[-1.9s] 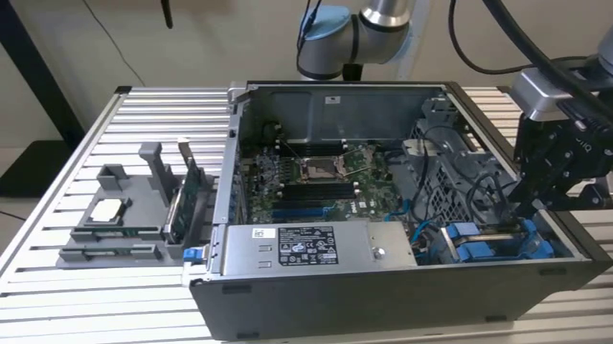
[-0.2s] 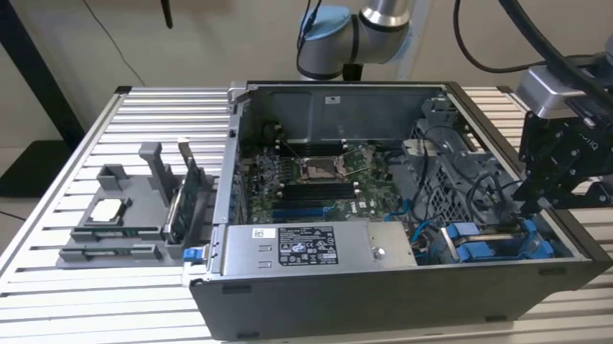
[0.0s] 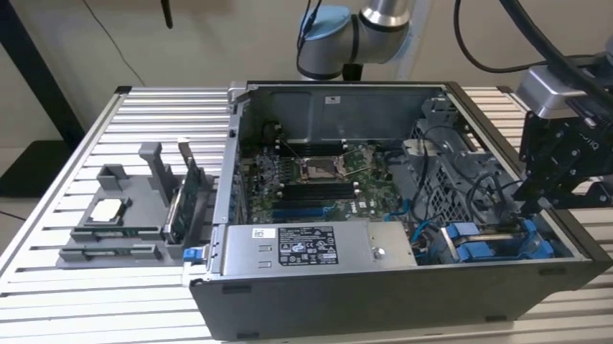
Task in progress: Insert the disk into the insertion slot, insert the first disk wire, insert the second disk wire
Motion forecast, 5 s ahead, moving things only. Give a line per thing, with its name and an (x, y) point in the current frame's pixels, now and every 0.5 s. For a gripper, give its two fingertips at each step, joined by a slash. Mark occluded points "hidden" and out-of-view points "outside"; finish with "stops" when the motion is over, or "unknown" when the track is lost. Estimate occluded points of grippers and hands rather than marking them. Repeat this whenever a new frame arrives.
gripper: (522, 198)/(529, 210) (524, 198)/(531, 209) (526, 198)/(534, 209) (530, 194)/(538, 205) (536, 189)/(544, 200) (545, 188)/(554, 200) (544, 189)/(553, 200) (541, 189)/(550, 200) stops

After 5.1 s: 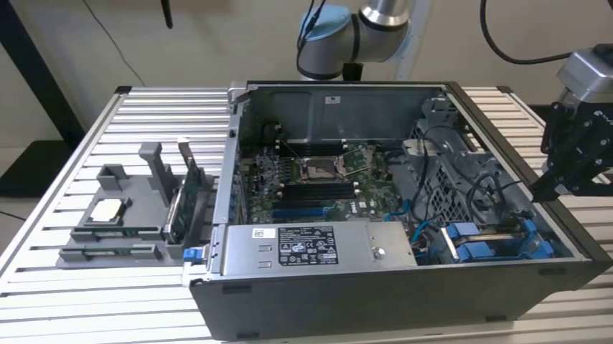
gripper: (537, 188)/(545, 199) (539, 191)/(542, 196) (539, 192)/(542, 196) (539, 192)/(541, 196) (539, 192)/(542, 196) (538, 191)/(544, 200) (540, 195)/(546, 202) (542, 197)/(544, 200) (542, 196)/(545, 200) (544, 193)/(553, 206) (545, 196)/(554, 208)

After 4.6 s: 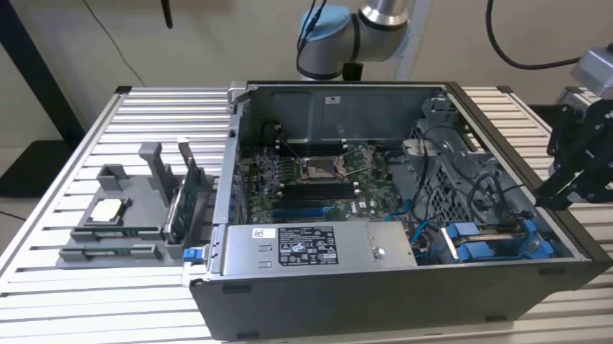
black disk wire: (503, 191) (503, 192) (503, 193) (503, 193) (504, 193) (504, 192) (501, 190) (495, 186) (489, 183) (482, 180) (475, 177)
gripper: (545, 194)/(554, 206) (544, 196)/(554, 209) (542, 197)/(552, 210) (542, 198)/(551, 210) (544, 201)/(548, 207) (545, 201)/(548, 205) (541, 197)/(544, 200) (531, 193)/(534, 196) (523, 188)/(525, 192) (516, 182)/(519, 186) (507, 181)/(509, 185)

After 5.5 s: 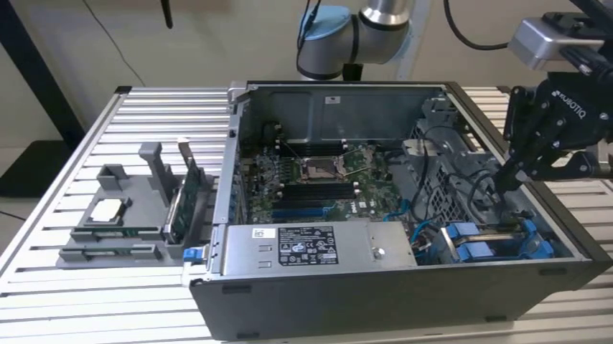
black disk wire: (472, 177) (472, 177) (472, 178) (471, 180) (471, 181) (470, 183) (470, 186) (470, 188) (471, 191) stops
gripper: (502, 182)/(505, 186) (502, 183)/(505, 187) (502, 183)/(505, 187) (502, 184)/(504, 188) (501, 188)/(504, 192) (500, 194)/(503, 197) (499, 198)/(501, 202) (497, 202)/(499, 206) (496, 207)/(498, 211) (497, 215)/(499, 219) (497, 216)/(499, 220)

